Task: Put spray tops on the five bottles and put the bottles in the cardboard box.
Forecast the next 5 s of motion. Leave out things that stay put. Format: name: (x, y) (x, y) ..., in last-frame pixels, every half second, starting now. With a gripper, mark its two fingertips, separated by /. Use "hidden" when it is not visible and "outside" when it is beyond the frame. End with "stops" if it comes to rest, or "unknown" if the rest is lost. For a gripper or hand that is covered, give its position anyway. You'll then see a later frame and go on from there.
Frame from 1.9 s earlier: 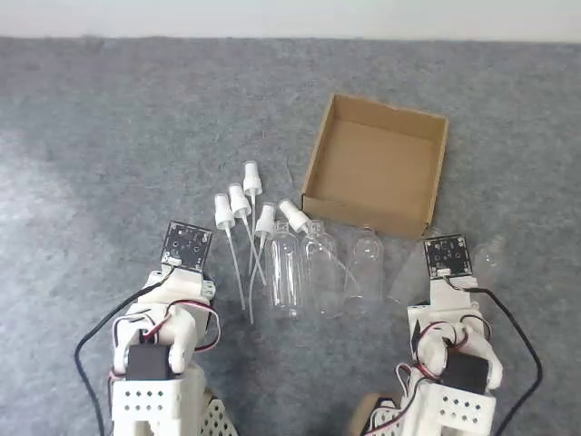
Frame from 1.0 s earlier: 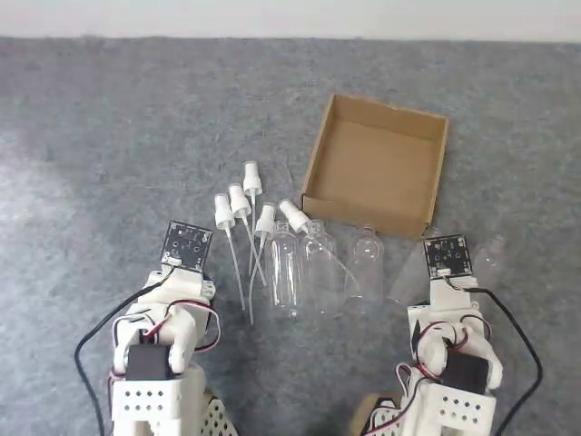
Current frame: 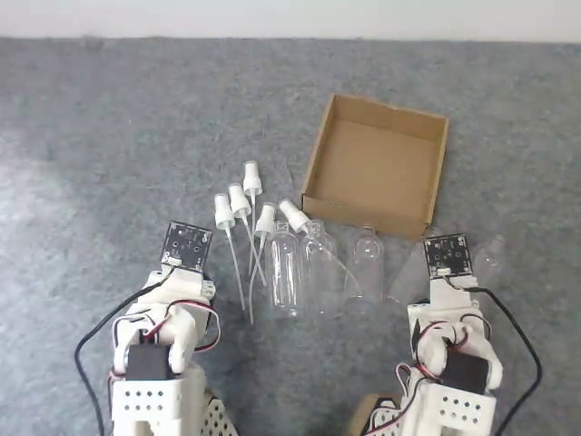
clear plastic bottle: (365, 271) (369, 272) (373, 274) stops
white spray top with tube: (228, 231) (228, 231) (228, 231) (228, 231) (228, 231) (228, 231) (228, 231) (228, 231) (228, 231) (228, 231) (216, 242)
left gripper: (189, 283)/(198, 285) (189, 283)/(198, 285) (189, 283)/(198, 285) (189, 283)/(198, 285) (189, 283)/(198, 285) (189, 283)/(198, 285) (180, 280)/(191, 283) (176, 213)/(196, 217) (178, 208)/(205, 208) (180, 202)/(214, 200) (199, 219)/(225, 220)
right gripper: (428, 295)/(438, 295) (450, 284)/(467, 286) (472, 272)/(497, 277) (494, 261)/(527, 268) (493, 263)/(530, 271) (493, 263)/(535, 270) (513, 272)/(551, 263) (517, 278)/(556, 267) stops

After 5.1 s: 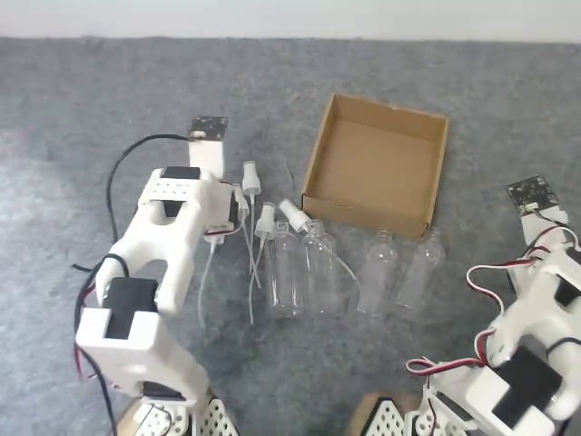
clear plastic bottle: hidden hidden hidden hidden hidden hidden (315, 208) (278, 223) (279, 225) (282, 228) (292, 224)
white spray top with tube: (213, 244) (221, 250) (221, 248) (221, 248) (191, 224) (160, 187) (166, 136) (187, 102) (209, 116) (240, 146) (263, 167)
left gripper: (203, 223)/(227, 223) (217, 227)/(235, 230) (218, 226)/(234, 229) (218, 226)/(234, 229) (185, 196)/(202, 197) (147, 145)/(169, 143) (145, 86)/(173, 80) (162, 53)/(192, 46) (188, 71)/(215, 66) (221, 111)/(245, 108) (245, 136)/(267, 134)
right gripper: (516, 279)/(555, 267) (517, 279)/(555, 267) (510, 287)/(546, 278) (510, 285)/(542, 277) (485, 244)/(519, 233) (393, 219)/(426, 199) (293, 219)/(328, 189) (253, 231)/(290, 196) (254, 232)/(291, 198) (256, 236)/(293, 202) (263, 230)/(301, 199)

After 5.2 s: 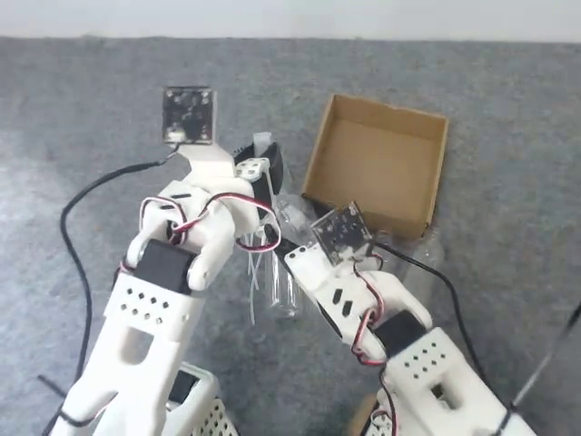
clear plastic bottle: (297, 222) (297, 219) (299, 214) (306, 202) (315, 195) (296, 188) (277, 180) (295, 159) (336, 129) (358, 109) (353, 109)
white spray top with tube: (271, 174) (273, 177) (277, 178) (288, 171) (298, 166) (277, 156) (255, 145) (278, 124) (329, 97) (359, 79) (355, 82)
left gripper: (253, 144)/(275, 143) (255, 151)/(277, 151) (256, 160)/(279, 161) (253, 176)/(282, 182) (240, 178)/(282, 186) (241, 186)/(287, 208) (242, 193)/(292, 229) (233, 192)/(273, 223) (219, 186)/(239, 199) (210, 182)/(217, 184) (210, 182)/(216, 183)
right gripper: (266, 226)/(305, 197) (266, 223)/(303, 193) (268, 218)/(302, 186) (276, 202)/(310, 172) (284, 193)/(322, 166) (266, 187)/(305, 161) (249, 181)/(287, 155) (267, 155)/(307, 135) (310, 116)/(352, 104) (334, 91)/(376, 86) (332, 93)/(371, 90)

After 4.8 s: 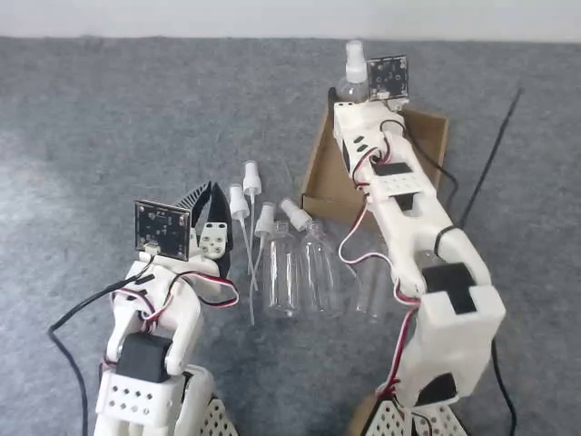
clear plastic bottle: (354, 105) (351, 114) (357, 115) (365, 117) stops
white spray top with tube: (356, 78) (354, 87) (360, 88) (369, 88) stops
right gripper: (332, 89)/(371, 86) (331, 99)/(369, 96) (338, 101)/(380, 98) (340, 101)/(389, 98) (340, 101)/(390, 98) (340, 94)/(391, 92) (342, 80)/(395, 78) (362, 6)/(420, 5) (398, 102)/(456, 96) (410, 196)/(456, 194) (407, 258)/(446, 256)

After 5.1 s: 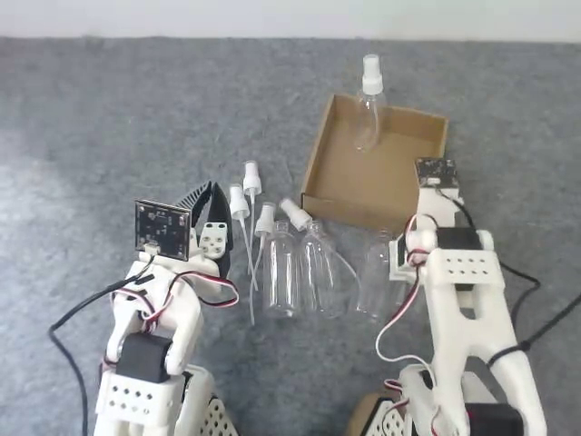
clear plastic bottle: (420, 272) (448, 277) (517, 300) (521, 296) (521, 296) (521, 296) (521, 296) hidden hidden hidden hidden
white spray top with tube: (242, 220) (242, 220) (242, 220) (242, 220) (242, 221) (232, 224) (223, 231) (220, 234) (227, 263) stops
left gripper: (210, 182)/(216, 183) (210, 182)/(216, 183) (215, 203)/(225, 204) (205, 183)/(229, 187) (213, 190)/(240, 192) (214, 197)/(237, 199) (216, 208)/(233, 210) (218, 212)/(234, 215) (225, 242)/(242, 246) stops
right gripper: (405, 265)/(443, 263) (436, 282)/(470, 277) (508, 309)/(543, 299) (507, 308)/(540, 296) (507, 308)/(539, 295) (507, 308)/(539, 294) (509, 310)/(542, 298) (509, 314)/(543, 305) (512, 298)/(548, 292) (517, 291)/(554, 285) (507, 289)/(547, 287)

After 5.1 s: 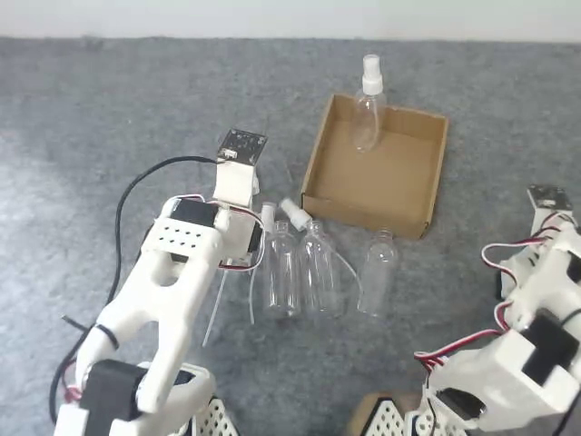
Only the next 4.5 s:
clear plastic bottle: hidden hidden hidden hidden hidden hidden (435, 198) (321, 211) (286, 224) (271, 238)
white spray top with tube: (227, 265) (227, 266) (227, 266) (227, 266) (227, 266) (219, 255) (200, 223) (179, 186) (175, 162) (174, 142)
left gripper: (225, 243)/(242, 248) (225, 244)/(242, 248) (225, 244)/(242, 249) (225, 244)/(242, 249) (225, 244)/(242, 249) (216, 232)/(233, 235) (191, 194)/(211, 195) (164, 147)/(189, 145) (151, 124)/(179, 118) (143, 105)/(172, 96)
right gripper: (505, 289)/(546, 287) (507, 273)/(548, 268) (515, 261)/(554, 256) (522, 269)/(556, 265) (525, 274)/(556, 270) (498, 239)/(531, 233) (419, 197)/(454, 184) (302, 217)/(334, 190) (265, 233)/(298, 202) (249, 249)/(283, 214)

